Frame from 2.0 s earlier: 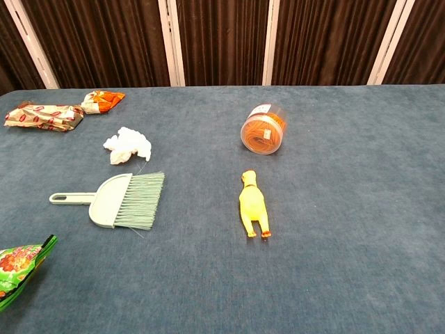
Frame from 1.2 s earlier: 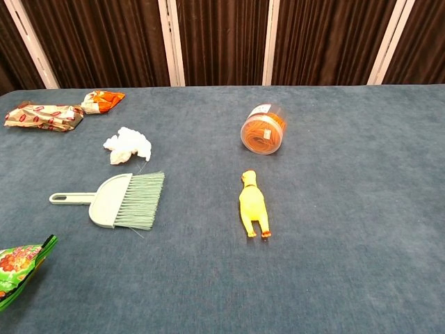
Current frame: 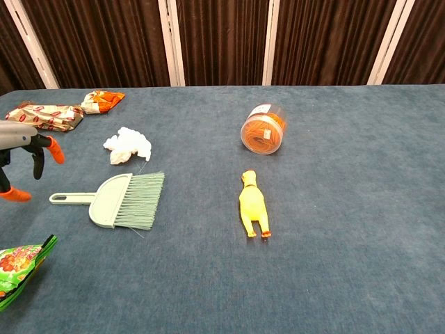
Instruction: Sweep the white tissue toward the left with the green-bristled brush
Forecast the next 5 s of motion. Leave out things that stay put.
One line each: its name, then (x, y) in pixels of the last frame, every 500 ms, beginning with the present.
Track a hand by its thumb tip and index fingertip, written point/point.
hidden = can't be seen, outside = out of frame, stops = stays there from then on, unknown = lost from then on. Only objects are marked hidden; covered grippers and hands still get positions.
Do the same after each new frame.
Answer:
green-bristled brush: (117, 200) (117, 200) (117, 200) (117, 200) (117, 200) (117, 200) (117, 200) (116, 200) (114, 197) (114, 180) (126, 150)
robot hand with orange fingertips: (30, 198)/(61, 162) (37, 205)/(67, 167) (47, 221)/(83, 180) (61, 203)/(86, 180) (65, 201)/(89, 180) (68, 204)/(92, 184) (72, 206)/(94, 187) (71, 208)/(93, 189) (69, 207)/(90, 189) (68, 193)/(84, 179) (79, 160)/(94, 147)

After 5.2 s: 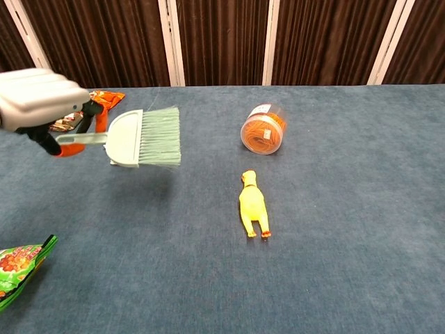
green-bristled brush: (131, 138) (138, 115) (156, 120) (142, 137) (35, 123) (65, 102) (60, 147) (1, 120) (7, 103) (6, 136) (26, 134)
crumpled white tissue: (129, 145) (129, 145) (129, 145) (127, 146) (50, 151) (55, 150) (54, 150) (31, 145) (27, 145) stops
robot hand with orange fingertips: (84, 147)/(100, 134) (93, 104)/(109, 98) (119, 106)/(131, 100) (105, 125)/(117, 120) (7, 101)/(8, 98) (17, 90)/(32, 83) (12, 136)/(29, 129) outside outside outside outside

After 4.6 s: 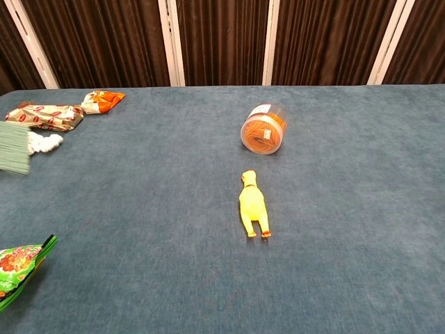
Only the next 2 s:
green-bristled brush: (0, 141) (35, 131) (85, 156) (129, 202) (129, 203)
robot hand with orange fingertips: outside outside (25, 162)/(47, 138) (38, 208)/(77, 152) (1, 207)/(51, 127)

